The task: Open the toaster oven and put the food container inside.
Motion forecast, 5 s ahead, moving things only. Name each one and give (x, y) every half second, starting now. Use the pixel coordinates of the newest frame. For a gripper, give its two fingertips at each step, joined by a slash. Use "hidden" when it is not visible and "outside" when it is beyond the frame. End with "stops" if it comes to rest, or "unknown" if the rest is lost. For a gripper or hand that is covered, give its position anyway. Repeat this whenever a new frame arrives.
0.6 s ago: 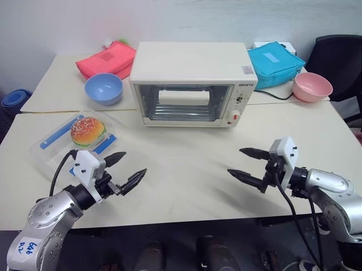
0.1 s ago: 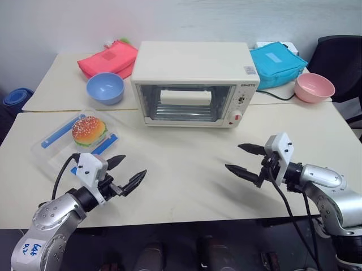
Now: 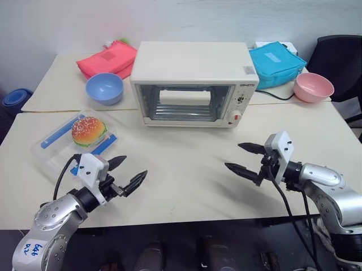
glass toaster oven door with white handle: (184, 103) (184, 103) (184, 103) (183, 109) (181, 115) (189, 128) (188, 138) (186, 141) stops
toy sesame burger: (89, 132) (87, 132) (85, 132) (85, 132) (83, 132) (91, 128) stops
left gripper: (127, 156)/(148, 171) (123, 137)/(144, 154) (120, 118)/(140, 137) (114, 94)/(126, 102) (136, 94)/(139, 97) (147, 116)/(150, 118) (132, 132)/(142, 133) (108, 139)/(128, 139) (67, 149)/(90, 144) (39, 150)/(48, 148) (48, 152)/(53, 153)
right gripper: (238, 145)/(225, 164) (222, 123)/(208, 140) (207, 100)/(191, 116) (205, 112)/(189, 130) (201, 122)/(186, 141) (230, 144)/(217, 164) (238, 145)/(229, 169) (233, 131)/(227, 156) (224, 122)/(221, 149) (219, 126)/(216, 152) (222, 122)/(218, 150)

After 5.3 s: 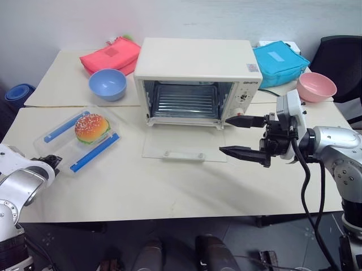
glass toaster oven door with white handle: (185, 143) (185, 143) (185, 143) (185, 143) (185, 143) (185, 143) (185, 143) (183, 142) (182, 141) (181, 139) (181, 107)
clear food container with blue clips: (79, 141) (79, 135) (138, 133) (179, 126) (183, 128) (183, 128) (185, 107) (183, 97) (182, 97) stops
toy sesame burger: (92, 128) (97, 126) (154, 132) (191, 122) (196, 124) (197, 125) (199, 104) (196, 91) (193, 90) stops
left gripper: (56, 157)/(61, 159) (53, 150)/(56, 152) (105, 131)/(107, 133) (143, 119)/(145, 121) (135, 107)/(138, 109) (151, 141)/(153, 143) (165, 124)/(167, 126) (150, 111)/(152, 113) (123, 108)/(130, 127) (113, 106)/(123, 132) (102, 103)/(115, 127)
right gripper: (225, 120)/(219, 148) (231, 125)/(225, 152) (246, 125)/(237, 150) (251, 126)/(240, 149) (249, 133)/(240, 154) (215, 154)/(213, 160) (202, 128)/(201, 130) (214, 129)/(213, 130) (231, 160)/(229, 162) (220, 151)/(218, 153) (253, 120)/(248, 127)

